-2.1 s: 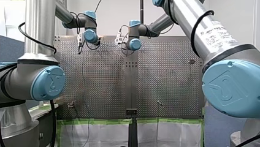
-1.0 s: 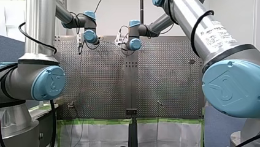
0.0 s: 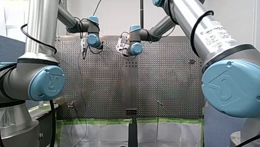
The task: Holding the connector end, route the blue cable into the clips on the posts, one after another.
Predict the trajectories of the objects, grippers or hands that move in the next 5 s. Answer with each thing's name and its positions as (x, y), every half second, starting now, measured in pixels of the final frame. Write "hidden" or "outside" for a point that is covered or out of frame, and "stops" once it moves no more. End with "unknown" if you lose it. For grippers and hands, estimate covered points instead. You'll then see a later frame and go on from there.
blue cable: (82, 93) (77, 91) (78, 87) (76, 79) (77, 71) (78, 65) (82, 63) (87, 63) (92, 63) (97, 64) (102, 65)
robot's left gripper: (101, 45) (106, 52) (109, 62) (113, 70) (120, 79) (122, 86) (125, 93) (127, 99) (128, 106) (131, 106) (138, 113)
robot's right gripper: (125, 53) (128, 59) (133, 68) (136, 75) (139, 84) (143, 92) (149, 97) (154, 101) (159, 110) (165, 111) (167, 111)

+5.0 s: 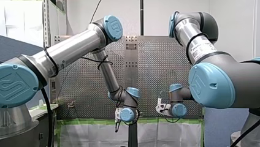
blue cable: (102, 65) (105, 66) (107, 66) (108, 66) (110, 67) (111, 68) (113, 69) stops
robot's left gripper: (138, 113) (144, 114) (150, 105) (152, 104) (152, 108) (152, 109) (154, 109) (156, 107) (159, 107) (159, 109) (159, 107)
robot's right gripper: (167, 111) (171, 112) (174, 112) (175, 110) (174, 109) (177, 108) (183, 107) (183, 106) (182, 105) stops

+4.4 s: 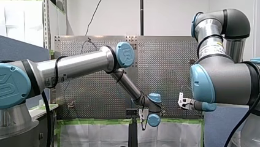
robot's left gripper: (159, 109) (159, 106) (157, 107) (156, 104) (155, 106) (155, 106) (155, 105) (155, 106) (156, 105) (154, 104) (152, 104)
robot's right gripper: (181, 105) (180, 105) (181, 104) (180, 102) (180, 102) (180, 100) (180, 98) (180, 101) (181, 100) stops

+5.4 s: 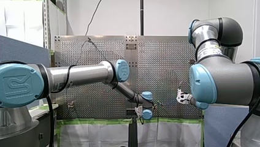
robot's left gripper: (152, 103) (152, 103) (150, 103) (153, 105) (154, 103) (154, 107) (155, 104) (154, 110) (158, 105) (161, 106) (162, 107)

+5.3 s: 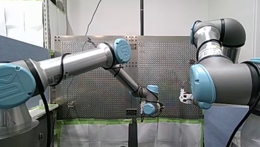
robot's left gripper: (162, 106) (161, 103) (160, 95) (158, 88) (154, 86) (151, 81) (148, 76) (143, 73) (136, 70) (129, 67) (124, 68)
robot's right gripper: (185, 96) (185, 96) (186, 96) (186, 96) (186, 96) (185, 96) (185, 96) (185, 96) (187, 96) (187, 89) (183, 81)

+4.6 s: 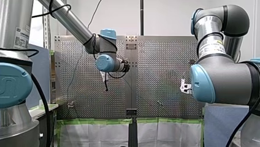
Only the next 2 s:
robot's left gripper: (128, 66) (123, 71) stops
robot's right gripper: (186, 87) (183, 79) stops

